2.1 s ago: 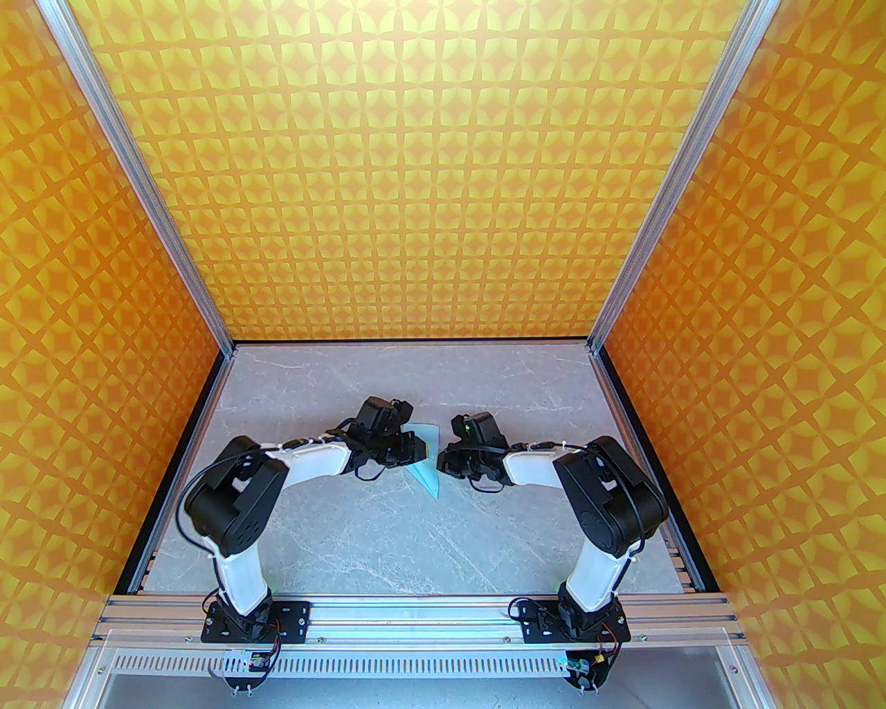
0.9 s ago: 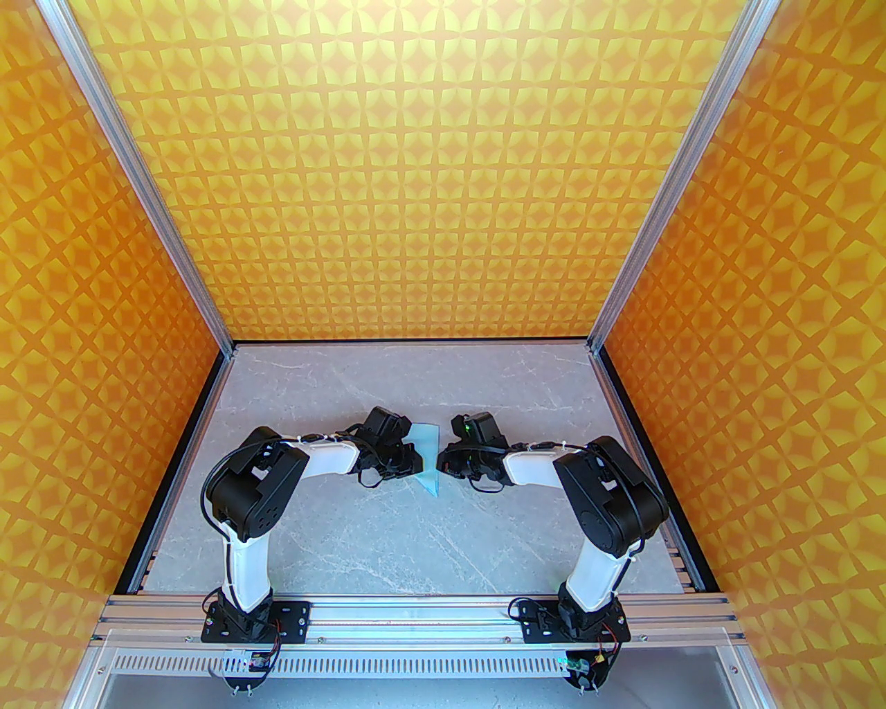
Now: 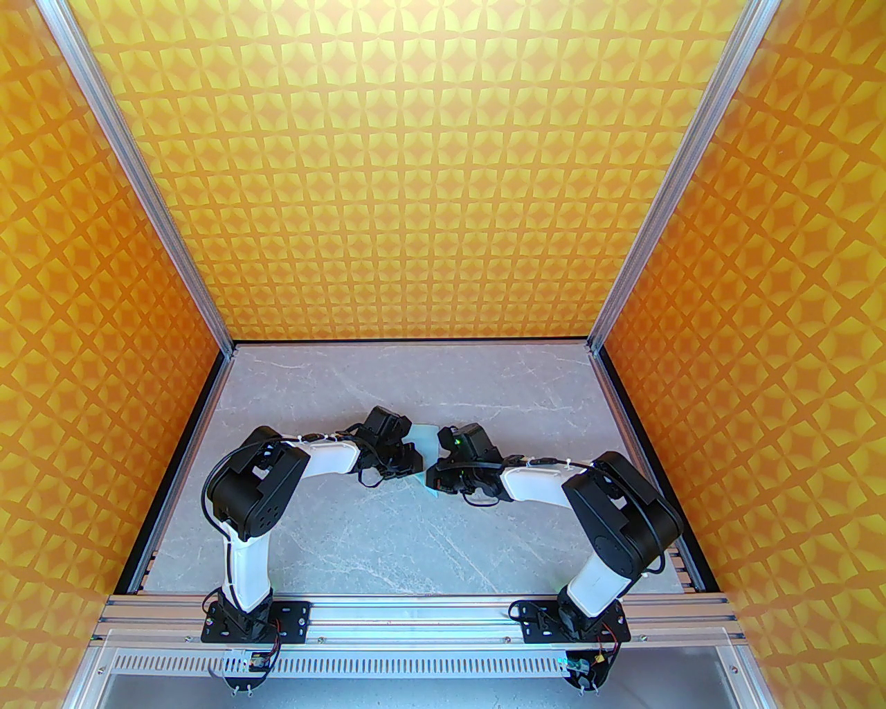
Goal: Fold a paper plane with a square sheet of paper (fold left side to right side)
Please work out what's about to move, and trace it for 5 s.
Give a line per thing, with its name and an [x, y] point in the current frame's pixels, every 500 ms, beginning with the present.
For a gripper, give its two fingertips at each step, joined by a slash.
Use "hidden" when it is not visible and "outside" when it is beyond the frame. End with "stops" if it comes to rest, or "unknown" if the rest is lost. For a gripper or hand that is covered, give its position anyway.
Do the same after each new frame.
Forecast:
left gripper: [421, 462]/[421, 468] [421, 462]/[421, 468] [422, 461]/[422, 467] [424, 457]/[424, 462] [418, 459]/[418, 464] [406, 450]/[406, 456] [409, 451]/[409, 457] stops

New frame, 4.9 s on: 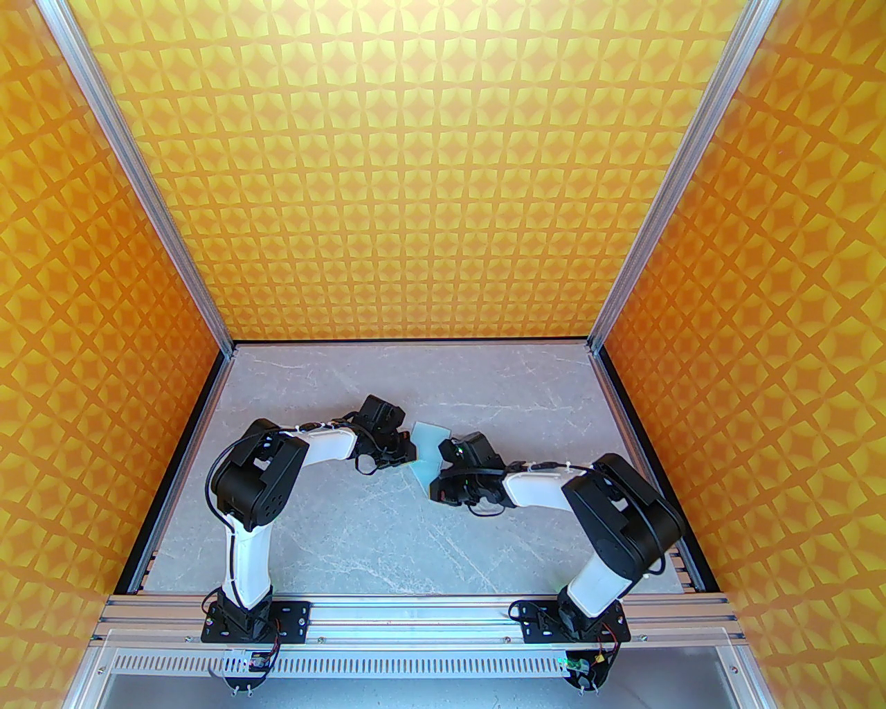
right gripper: [431, 492]/[431, 497] [439, 497]/[439, 504] [431, 470]/[431, 476] stops

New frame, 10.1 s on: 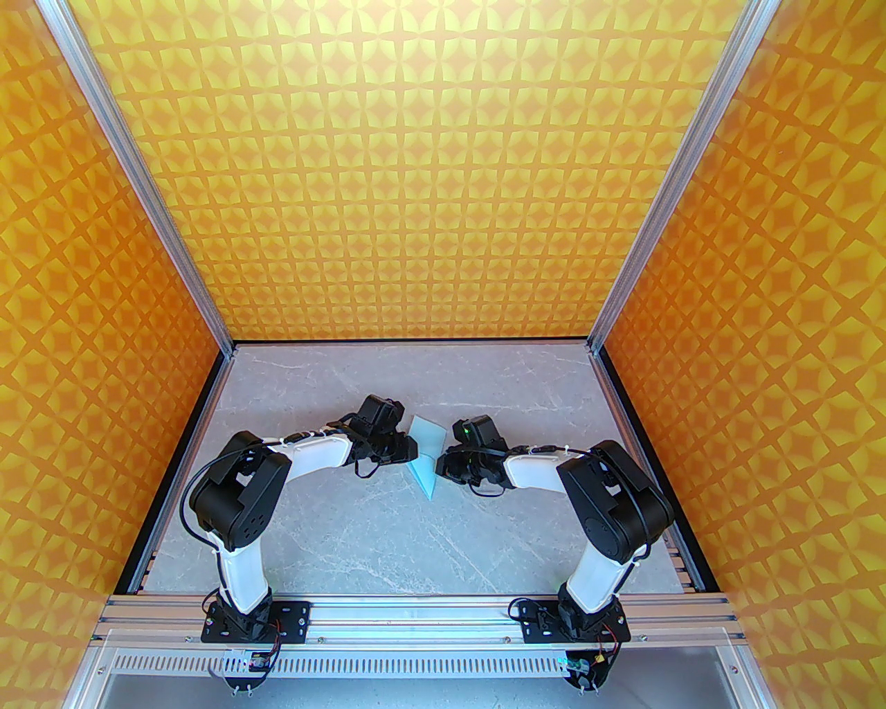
left gripper: [417, 450]/[417, 456] [417, 452]/[417, 457] [425, 457]/[425, 462] [428, 463]/[427, 468] stops

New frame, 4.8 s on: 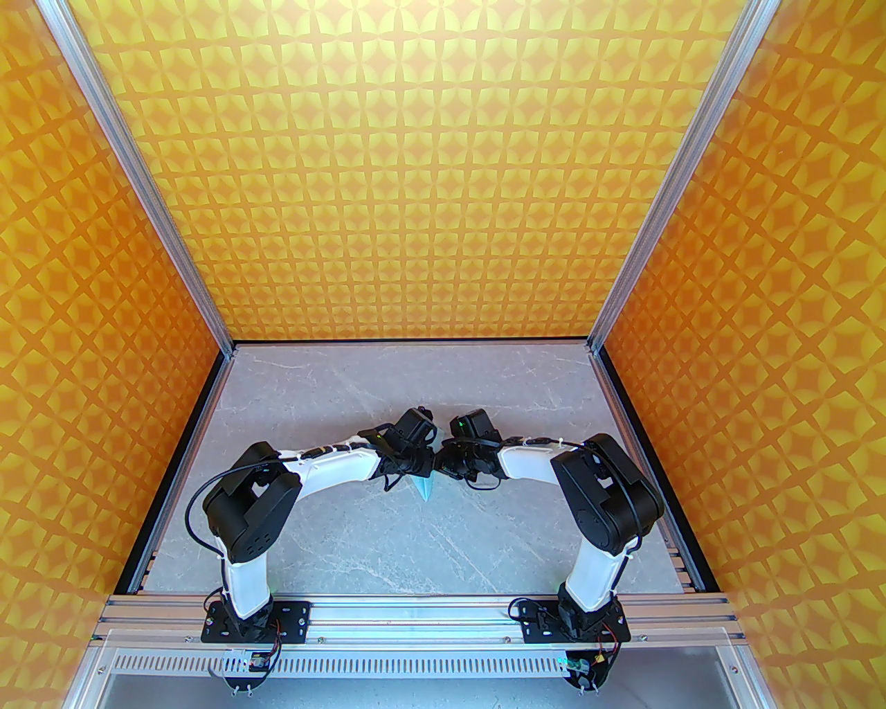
left gripper: [432, 465]/[431, 471] [431, 472]/[429, 478] [429, 475]/[428, 480] [430, 472]/[429, 478] [429, 457]/[427, 463] [416, 445]/[415, 450] [399, 441]/[399, 446] [404, 445]/[404, 451] [409, 448]/[409, 454] [413, 447]/[413, 453] [416, 445]/[416, 452]

